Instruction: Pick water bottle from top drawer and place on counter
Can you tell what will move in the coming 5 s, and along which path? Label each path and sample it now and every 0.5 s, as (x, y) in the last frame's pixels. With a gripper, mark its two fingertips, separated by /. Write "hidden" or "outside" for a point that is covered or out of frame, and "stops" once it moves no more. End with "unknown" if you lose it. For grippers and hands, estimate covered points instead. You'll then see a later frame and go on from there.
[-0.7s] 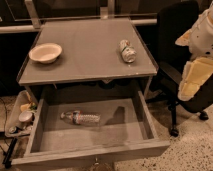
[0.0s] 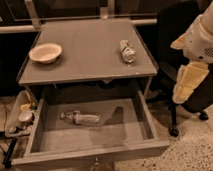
robot gripper with yellow fingers: (178, 101)/(172, 46) (163, 106)/(158, 56) (149, 112)/(145, 65) (126, 121)/(126, 78) (112, 127)/(114, 86) (101, 132)/(104, 93) (83, 135)/(87, 100) (77, 136)/(82, 102) (77, 136)/(82, 105) (81, 137)/(86, 108) (83, 134)/(86, 112)

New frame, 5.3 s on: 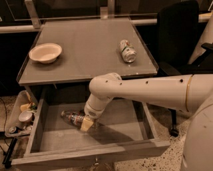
clear plastic water bottle: (81, 120) (80, 120) (79, 116) (81, 108) (83, 98) (83, 80) (81, 65) (84, 59) (89, 55) stops
robot gripper with yellow fingers: (84, 130)/(86, 116) (84, 129)/(86, 117) (83, 125)/(85, 113) (87, 119)/(89, 107) (89, 111)/(91, 97) (88, 93)/(90, 79) (85, 75)/(88, 62) (86, 68)/(89, 56) (90, 63)/(93, 51) stops

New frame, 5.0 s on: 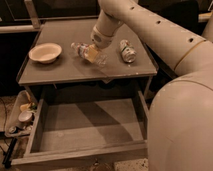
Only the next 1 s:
clear plastic water bottle: (90, 54) (90, 55) (88, 58)
robot gripper with yellow fingers: (91, 61)/(93, 50) (90, 62)/(93, 50) (87, 65)/(93, 47)

